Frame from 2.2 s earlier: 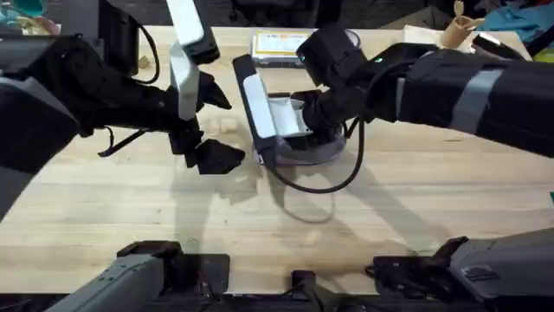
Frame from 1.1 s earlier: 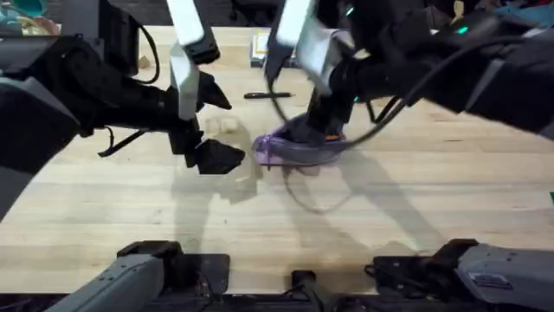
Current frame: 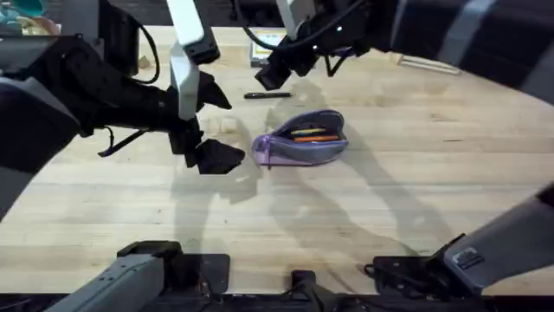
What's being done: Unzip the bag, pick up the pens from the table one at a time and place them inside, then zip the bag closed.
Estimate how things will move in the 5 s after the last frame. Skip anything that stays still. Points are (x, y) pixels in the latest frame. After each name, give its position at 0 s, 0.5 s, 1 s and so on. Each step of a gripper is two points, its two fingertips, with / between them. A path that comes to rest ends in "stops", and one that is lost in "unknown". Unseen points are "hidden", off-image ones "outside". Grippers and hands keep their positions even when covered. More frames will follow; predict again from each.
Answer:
black pen: (269, 95) (269, 95) (272, 93) (274, 90) (280, 86) (290, 81) (306, 84) (315, 112) (313, 132) hidden (305, 145)
robot's right gripper: (264, 71)/(289, 41) (260, 91)/(282, 69) (264, 99)/(287, 82) (277, 88)/(277, 88) (277, 85)/(277, 85) (287, 61)/(287, 61) (320, 84)/(320, 84) (346, 103)/(346, 103) (340, 128)/(340, 128) (306, 134)/(306, 134) (310, 156)/(297, 120)

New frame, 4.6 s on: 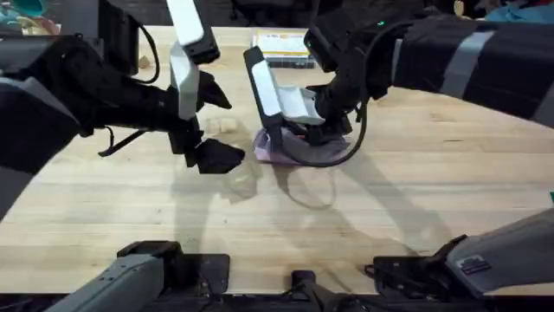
robot's left gripper: (233, 106)/(247, 147) (233, 106)/(247, 147) (230, 107)/(245, 147) (202, 108)/(218, 149) (214, 118)/(221, 154) stops
robot's right gripper: (304, 135)/(304, 135) (313, 158)/(300, 122) (319, 146)/(312, 102) (314, 126)/(339, 82) (274, 120)/(319, 112) (264, 113)/(314, 126) (242, 140)/(291, 150) (232, 138)/(275, 149) (258, 126)/(275, 132) (267, 128)/(267, 128) (266, 120)/(266, 120)

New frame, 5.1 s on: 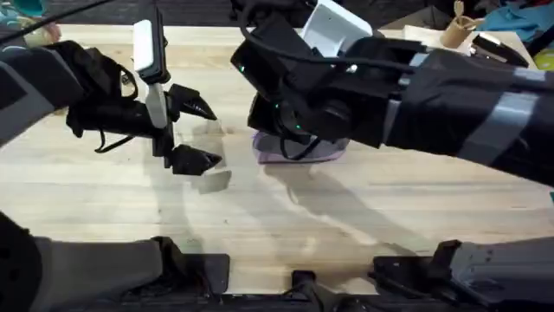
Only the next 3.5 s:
robot's left gripper: (217, 117)/(224, 154) (241, 115)/(244, 151) (268, 124)/(268, 142) (269, 132)/(269, 133) (269, 131)/(269, 132) (270, 133)/(270, 133) (270, 133)/(270, 133) (269, 117)/(270, 150)
robot's right gripper: (267, 118)/(267, 118) (268, 119)/(268, 119) (269, 118)/(269, 118) (290, 115)/(290, 115) (330, 99)/(330, 99) (400, 99)/(400, 99) (425, 90)/(431, 94) (411, 80)/(457, 80)

